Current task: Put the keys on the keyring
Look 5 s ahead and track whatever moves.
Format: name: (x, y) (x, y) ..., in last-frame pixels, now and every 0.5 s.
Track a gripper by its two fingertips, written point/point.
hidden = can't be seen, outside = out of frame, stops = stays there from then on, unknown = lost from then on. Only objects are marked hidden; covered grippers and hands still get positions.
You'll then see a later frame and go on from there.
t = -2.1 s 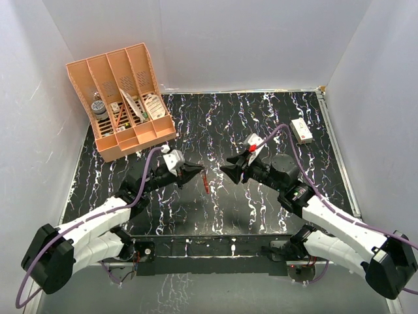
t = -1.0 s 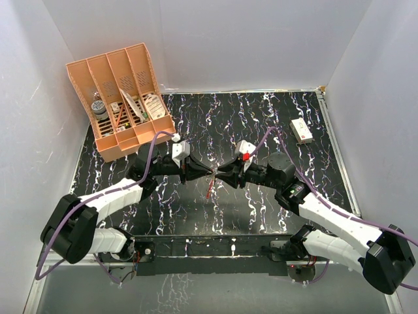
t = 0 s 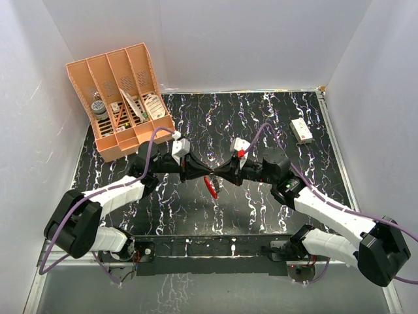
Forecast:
key with red tag: (210, 187) (213, 185) (217, 187) (218, 184) (218, 178) (217, 173) (217, 171) (220, 173) stops
key with black tag: (216, 184) (216, 182) (217, 182) (219, 179) (220, 172) (220, 167) (220, 166) (222, 167) (224, 168) (225, 164) (224, 164)
metal keyring: (213, 173) (212, 171) (216, 173) (218, 169) (219, 162) (219, 156) stops
robot's left gripper: (213, 172)/(213, 173) (212, 166)/(213, 172) (216, 171)/(216, 172) (217, 175)/(217, 176) (218, 161)/(218, 162) (216, 154)/(217, 155) (219, 154)/(219, 155) (220, 157)/(220, 158) (220, 156)/(220, 157) (221, 152)/(221, 153) (219, 155)/(219, 156)
robot's right gripper: (212, 172)/(212, 171) (212, 171)/(212, 170) (213, 172)/(213, 171) (214, 167)/(218, 158) (219, 161)/(225, 154) (224, 157)/(231, 150) (222, 156)/(229, 150) (225, 152)/(233, 145) (220, 154)/(226, 148) (223, 150)/(231, 143) (224, 150)/(229, 144)

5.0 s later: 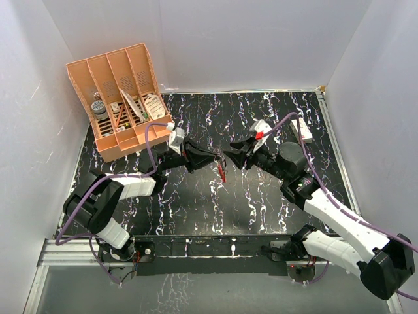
robot's left gripper: (219, 155)/(219, 156) (220, 156)/(220, 156) (221, 155)/(221, 156) (221, 154)/(221, 155) (221, 156)/(221, 157) (221, 158)/(221, 159) (221, 158)/(220, 161) (224, 158)/(224, 164) (220, 154)/(221, 157) stops
robot's right gripper: (224, 150)/(229, 144) (221, 153)/(224, 147) (220, 156)/(223, 151) (220, 158)/(223, 153) (220, 157)/(222, 155) (220, 158)/(221, 155) (220, 158)/(220, 157) stops

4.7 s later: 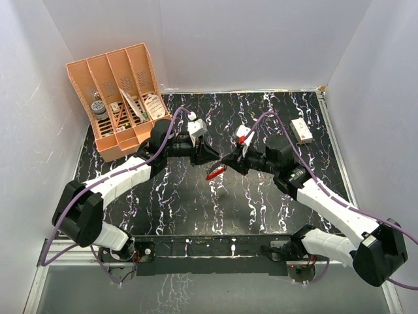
key with red tag: (216, 173) (219, 175) (220, 177) (221, 171) (222, 166) (221, 163) (223, 161) (223, 159) (222, 158) (219, 156) (222, 154)
key with black tag: (215, 168) (221, 170) (223, 170) (224, 165) (226, 160) (226, 154) (226, 154) (226, 153) (224, 152) (222, 150) (223, 146)
metal keyring: (220, 160) (219, 161) (220, 162) (222, 156) (223, 151) (224, 146) (225, 145) (225, 143) (224, 141) (224, 138) (222, 138)
robot's left gripper: (219, 154)/(220, 157) (221, 158)/(221, 161) (221, 161)/(222, 162) (222, 158)/(223, 159) (223, 150)/(224, 150) (223, 144)/(223, 145) (223, 144)/(224, 145) (224, 142)/(224, 143) (223, 139)/(224, 140) (222, 136)/(223, 137) (221, 132)/(222, 133)
robot's right gripper: (221, 161)/(221, 160) (219, 162)/(220, 161) (220, 163)/(220, 162) (220, 158)/(224, 152) (228, 146)/(235, 140) (228, 143)/(237, 138) (227, 139)/(237, 135) (225, 138)/(234, 134) (222, 135)/(232, 133) (223, 136)/(233, 134) (224, 136)/(235, 133)

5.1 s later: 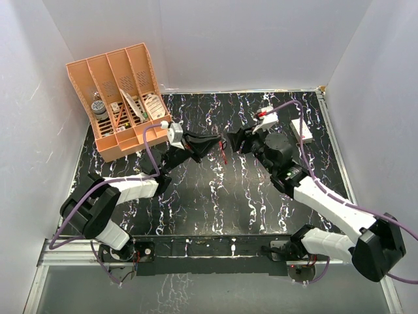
key with red tag: (223, 153) (225, 167) (225, 162) (222, 156) (219, 152) (226, 153) (225, 160) (223, 164) (219, 166) (218, 168) (218, 170)
key with black tag: (224, 145) (227, 161) (228, 155) (224, 150) (220, 147) (225, 148) (224, 154) (224, 158) (224, 159) (225, 160) (225, 164)
metal keyring: (222, 138) (225, 152) (225, 145) (224, 139) (224, 136) (226, 137) (226, 142) (226, 145) (227, 147) (226, 149) (224, 153)
robot's left gripper: (220, 136)/(221, 137) (224, 149)/(224, 150) (225, 145)/(225, 146) (224, 137)/(224, 138) (223, 133)/(224, 134) (223, 134)/(223, 135) (224, 140)/(224, 141) (225, 143)/(225, 144) (225, 145)/(225, 146) (226, 147)/(226, 148) (226, 150)/(226, 151)
robot's right gripper: (228, 132)/(240, 130) (233, 133)/(242, 128) (227, 139)/(235, 134) (225, 139)/(234, 136) (221, 141)/(230, 138) (235, 131)/(245, 127) (233, 140)/(240, 134) (226, 147)/(230, 143) (226, 149)/(230, 144) (224, 150)/(228, 145) (223, 152)/(224, 150)

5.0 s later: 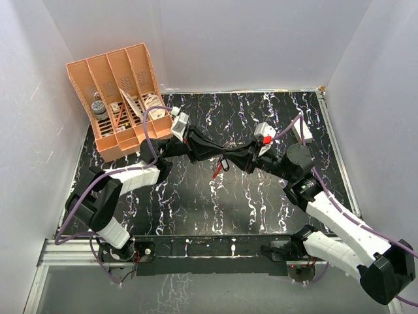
key with red tag: (217, 170) (220, 174) (220, 175) (220, 176) (222, 177) (218, 177) (215, 178) (215, 179) (216, 180) (219, 181) (221, 180)
key with black tag: (225, 164) (227, 167) (225, 168) (225, 168) (225, 170) (222, 171) (220, 172) (221, 172) (222, 173) stops
metal keyring: (224, 153) (225, 158) (224, 159) (221, 161) (220, 163) (220, 163) (220, 163) (221, 164) stops
robot's left gripper: (226, 150)/(226, 151) (227, 154)/(226, 158) (225, 155)/(225, 157) (221, 159)/(222, 161) (220, 162)/(221, 165) (219, 162)/(220, 166) (221, 158)/(221, 162) (222, 158)/(223, 161) (222, 161)/(222, 163) stops
robot's right gripper: (223, 152)/(224, 151) (224, 157)/(224, 156) (224, 158)/(224, 157) (222, 159)/(223, 158) (221, 161)/(221, 160) (221, 163)/(221, 162) (221, 164)/(221, 163) stops

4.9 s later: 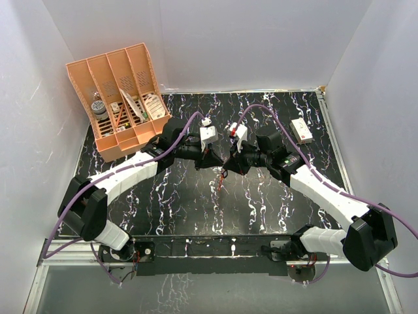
key with red tag: (221, 181) (221, 178) (220, 174) (221, 166) (223, 158) (226, 155) (227, 154) (226, 151) stops
key with black tag: (225, 173) (225, 170) (225, 166) (226, 159) (226, 153) (227, 149) (227, 147) stops
metal keyring: (224, 165) (224, 161) (224, 155) (225, 147) (225, 139) (226, 136) (226, 135) stops
robot's left gripper: (224, 164)/(224, 165) (224, 160)/(224, 161) (223, 155)/(224, 156) (222, 146)/(223, 147) (224, 137)/(224, 138) (223, 133)/(224, 134) (224, 134)/(224, 135) (225, 131)/(226, 132) (225, 129)/(225, 130) (225, 129)/(225, 130) (226, 133)/(227, 133)
robot's right gripper: (222, 166)/(223, 166) (223, 163)/(224, 162) (225, 153)/(228, 149) (231, 143)/(236, 140) (233, 135)/(239, 133) (230, 133)/(235, 132) (227, 134)/(232, 132) (226, 135)/(231, 134) (233, 127)/(240, 125) (229, 130)/(233, 128) (227, 133)/(231, 131)

